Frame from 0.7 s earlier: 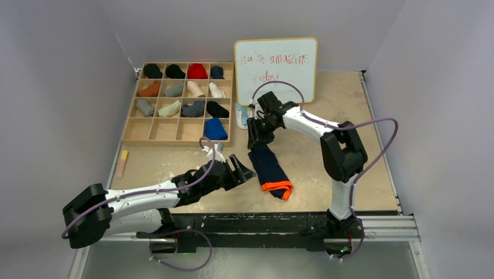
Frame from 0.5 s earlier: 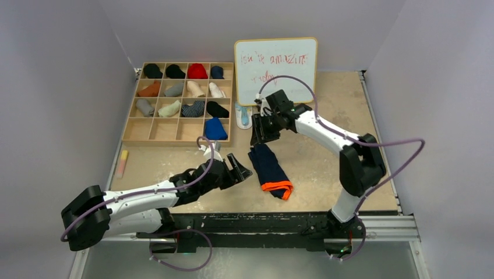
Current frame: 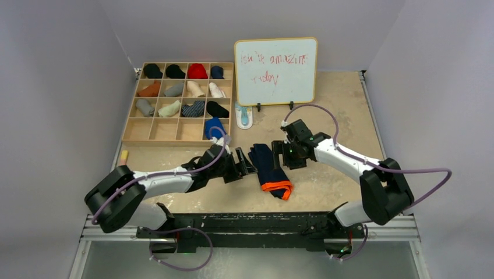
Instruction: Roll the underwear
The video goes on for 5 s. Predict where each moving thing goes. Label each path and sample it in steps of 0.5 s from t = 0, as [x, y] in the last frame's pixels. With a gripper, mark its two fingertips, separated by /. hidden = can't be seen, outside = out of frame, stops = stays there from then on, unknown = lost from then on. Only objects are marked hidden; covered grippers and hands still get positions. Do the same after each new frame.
robot's left gripper: [243, 176]/[257, 170] [258, 185]/[270, 179] [264, 187]/[272, 182] [267, 184]/[273, 181] [274, 175]/[275, 175] [272, 171]/[273, 171] [271, 172]/[276, 170] [255, 179]/[266, 175] [228, 166]/[239, 159] [220, 163]/[231, 154] [217, 162]/[228, 154]
robot's right gripper: [272, 168]/[289, 167] [281, 170]/[293, 174] [283, 174]/[288, 176] [283, 176]/[286, 177] [281, 178]/[286, 180] [285, 172]/[296, 174] [280, 178]/[292, 177] [278, 170]/[290, 168] [263, 182]/[274, 177] [257, 188]/[269, 181] [263, 187]/[269, 183]

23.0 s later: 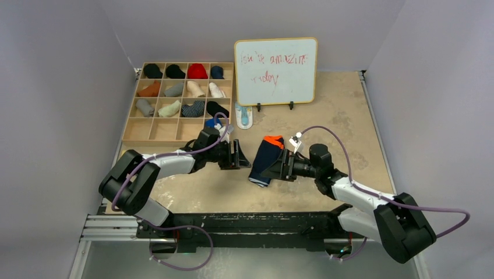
robot's left gripper: [240, 167]/[250, 165] [240, 166]/[249, 164] [239, 165]/[249, 164] [239, 167]/[249, 166] [240, 167]/[249, 166] [240, 170]/[249, 169] [241, 171]/[250, 169] [244, 171]/[253, 170] [250, 176]/[256, 176] [252, 179]/[254, 179] [249, 179]/[250, 179]
robot's right gripper: [262, 173]/[270, 175] [262, 172]/[268, 173] [261, 170]/[271, 172] [268, 177]/[279, 184] [264, 179]/[275, 187] [263, 178]/[271, 183] [265, 182]/[276, 189] [266, 180]/[270, 183] [266, 182]/[266, 182] [265, 182]/[265, 182] [262, 156]/[274, 154]

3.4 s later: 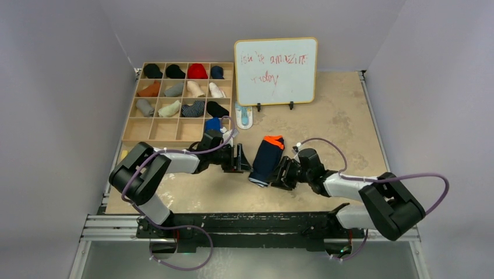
navy underwear with orange waistband: [266, 160] [266, 160] [265, 160] [263, 160] [258, 161] stops
robot's left gripper: [244, 171]/[253, 170] [248, 174]/[255, 173] [251, 178]/[255, 177] [250, 179]/[252, 179] [246, 180]/[248, 180] [245, 180]/[246, 180] [244, 181]/[246, 181] stops
robot's right gripper: [265, 179]/[271, 184] [267, 182]/[267, 182] [265, 182]/[265, 182] [262, 167]/[271, 168] [264, 154]/[278, 147] [250, 189]/[255, 169] [253, 195]/[255, 181] [254, 198]/[254, 182] [252, 191]/[252, 180] [254, 194]/[252, 181] [250, 191]/[249, 185]

